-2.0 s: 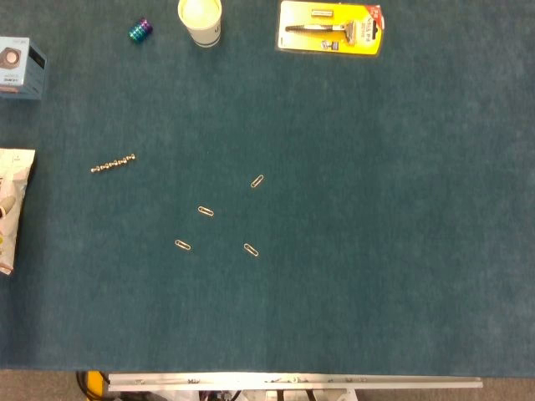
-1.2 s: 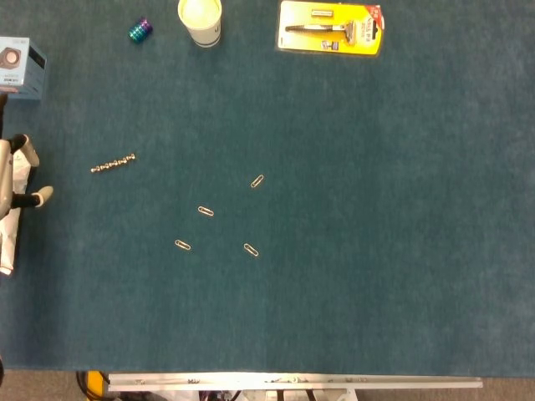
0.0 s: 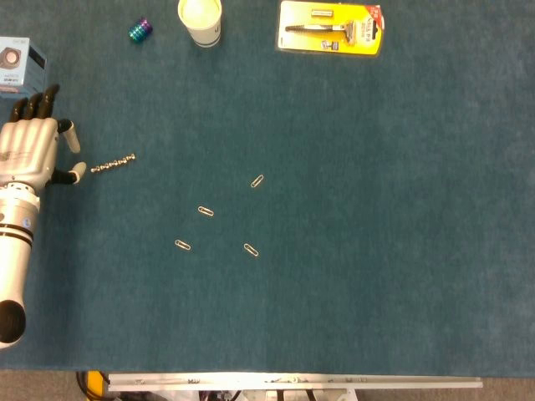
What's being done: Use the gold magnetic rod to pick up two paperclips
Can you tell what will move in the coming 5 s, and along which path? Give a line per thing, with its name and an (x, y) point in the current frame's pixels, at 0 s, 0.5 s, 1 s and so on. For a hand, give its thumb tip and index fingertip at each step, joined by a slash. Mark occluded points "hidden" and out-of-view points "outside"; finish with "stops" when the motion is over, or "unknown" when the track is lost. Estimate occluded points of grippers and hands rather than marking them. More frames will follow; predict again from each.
five-fingered robot hand: (84, 164)/(78, 151) (95, 169)/(91, 155) (102, 168)/(98, 155) (102, 170)/(99, 158) (105, 172)/(101, 160) (104, 171)/(100, 161) (103, 171)/(99, 161) (101, 171)/(95, 162) (101, 169)/(94, 162) stops

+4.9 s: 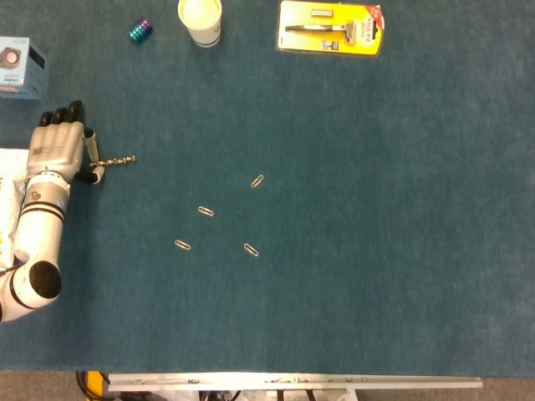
gold beaded magnetic rod: (114, 161) (115, 161) (121, 159) (125, 158) (128, 159) (131, 169) (134, 175) (143, 184) (153, 197) (166, 205) (182, 207)
five-fingered robot hand: (100, 166)/(95, 160) (102, 165)/(97, 160) (106, 164)/(101, 159) (110, 164)/(105, 159) (113, 165)/(108, 159) (114, 173)/(110, 167) (117, 180)/(113, 172) (125, 189)/(122, 180) (136, 201)/(135, 193) (150, 208)/(150, 200) (166, 211)/(166, 202)

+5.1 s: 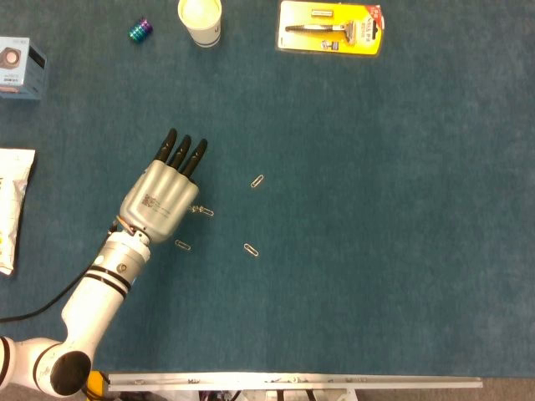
gold beaded magnetic rod: (185, 208) (186, 208) (179, 215) (172, 227) (169, 238) (166, 242) (164, 236) (136, 197) (118, 187) (120, 197) (118, 197)
metal paperclip: (206, 211) (205, 211) (199, 218) (192, 231) (189, 242) (186, 245) (185, 237) (158, 196) (140, 184) (143, 192) (140, 193)
metal paperclip: (183, 245) (183, 245) (183, 245) (183, 245) (183, 245) (184, 245) (184, 237) (157, 196) (139, 184) (143, 192) (140, 193)
five-fingered robot hand: (170, 211)/(169, 203) (171, 211)/(170, 203) (164, 218)/(163, 210) (157, 231)/(155, 222) (154, 242)/(152, 233) (151, 246)/(149, 238) (149, 240)/(147, 231) (120, 204)/(117, 195) (104, 195)/(99, 187) (103, 205)/(99, 196) (90, 200)/(89, 169)

